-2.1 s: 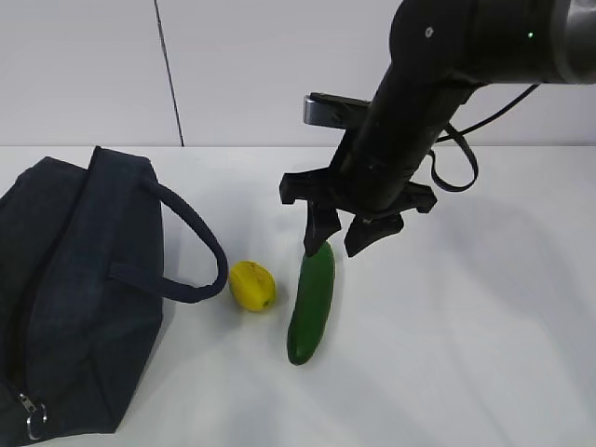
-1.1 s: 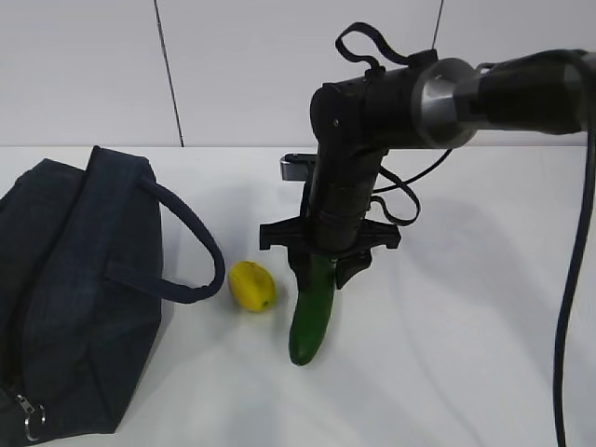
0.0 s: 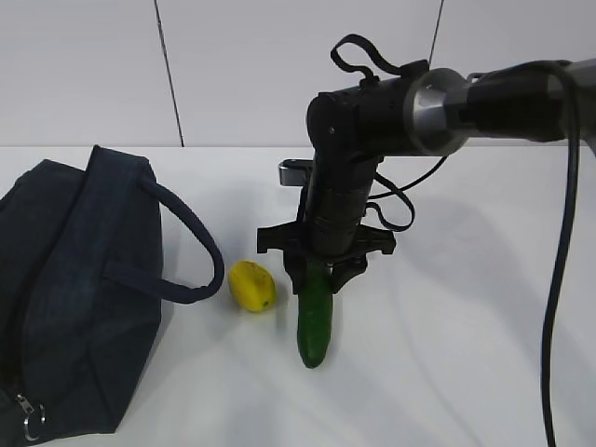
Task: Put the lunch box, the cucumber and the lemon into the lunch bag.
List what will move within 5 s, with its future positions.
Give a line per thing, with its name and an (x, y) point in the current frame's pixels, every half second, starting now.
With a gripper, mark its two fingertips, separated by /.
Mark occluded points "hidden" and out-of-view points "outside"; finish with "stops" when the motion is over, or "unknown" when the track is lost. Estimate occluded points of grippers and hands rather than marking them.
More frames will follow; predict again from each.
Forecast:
green cucumber: (316, 305) (323, 302) (274, 270) (152, 215) (38, 180) (52, 256) (53, 282) (48, 289) (43, 296) hidden hidden
robot's right gripper: (301, 288)/(333, 287) (312, 297)/(341, 295) (287, 248)/(318, 248) (102, 179)/(140, 197) (39, 134)/(77, 156) (39, 225)/(73, 242) (70, 261)/(103, 271) (65, 250)/(100, 263) (36, 233)/(89, 254) (61, 195)/(119, 201) (190, 223)/(240, 207)

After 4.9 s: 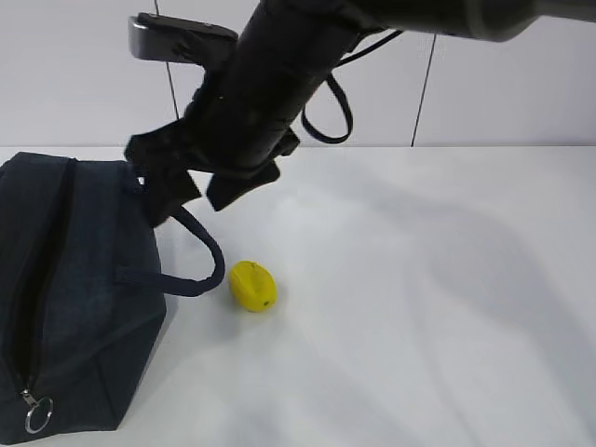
yellow lemon: (252, 286) (252, 286) (252, 286) (252, 286) (252, 286) (252, 286) (252, 286) (252, 286) (252, 286) (253, 285) (244, 262)
robot's right gripper: (153, 211)/(208, 201) (248, 222)/(292, 197) (248, 255)/(289, 230) (238, 273)/(276, 248) (225, 276)/(263, 252) (231, 288)/(267, 263) (233, 287)/(268, 261) (228, 288)/(264, 264) (234, 301)/(270, 275) (239, 302)/(274, 275) (250, 301)/(273, 283)

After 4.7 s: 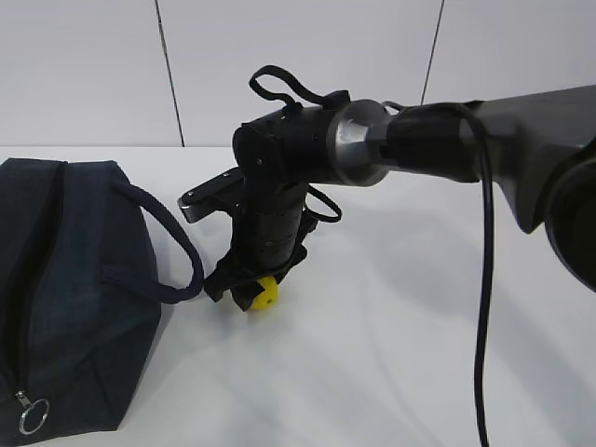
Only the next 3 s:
yellow lemon: (254, 285) (237, 244) (219, 203) (124, 155) (71, 157) (71, 200) (72, 243)
robot's right gripper: (244, 299)/(271, 279) (255, 295)/(279, 277) (226, 234)/(254, 219) (104, 170)/(148, 172) (12, 142)/(58, 161) (4, 200)/(44, 218) (51, 235)/(92, 242)

